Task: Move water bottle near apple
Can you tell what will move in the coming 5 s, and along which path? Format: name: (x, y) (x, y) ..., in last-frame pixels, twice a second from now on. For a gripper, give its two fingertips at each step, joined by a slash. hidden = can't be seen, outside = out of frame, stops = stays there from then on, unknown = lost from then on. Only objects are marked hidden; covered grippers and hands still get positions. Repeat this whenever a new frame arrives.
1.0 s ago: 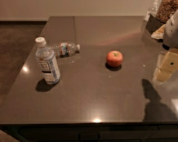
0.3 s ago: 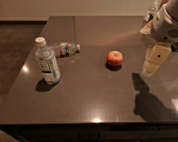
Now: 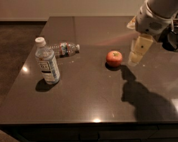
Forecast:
clear ribbed plastic water bottle: (61, 50) (61, 50) (61, 50) (61, 50) (61, 50) (61, 50) (61, 50) (61, 50) (61, 50) (63, 48) (68, 45)
robot gripper: (132, 65)/(132, 49) (111, 56)/(112, 43) (97, 53)/(98, 40) (90, 54)/(90, 41) (83, 54)/(84, 42) (75, 56)/(76, 43) (66, 57)/(68, 44) (62, 57)/(64, 45) (63, 56)/(65, 45) (66, 54)/(68, 47) (72, 51)/(73, 45)

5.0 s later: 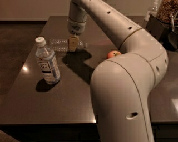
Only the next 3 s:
clear ribbed plastic water bottle: (68, 45) (75, 45) (83, 44) (89, 47) (92, 50) stops
robot gripper: (72, 51)/(73, 45) (79, 50)/(80, 45) (87, 50)/(88, 44) (92, 52)/(93, 47) (96, 55)/(96, 50) (96, 57)/(97, 50) (97, 58)/(98, 49)

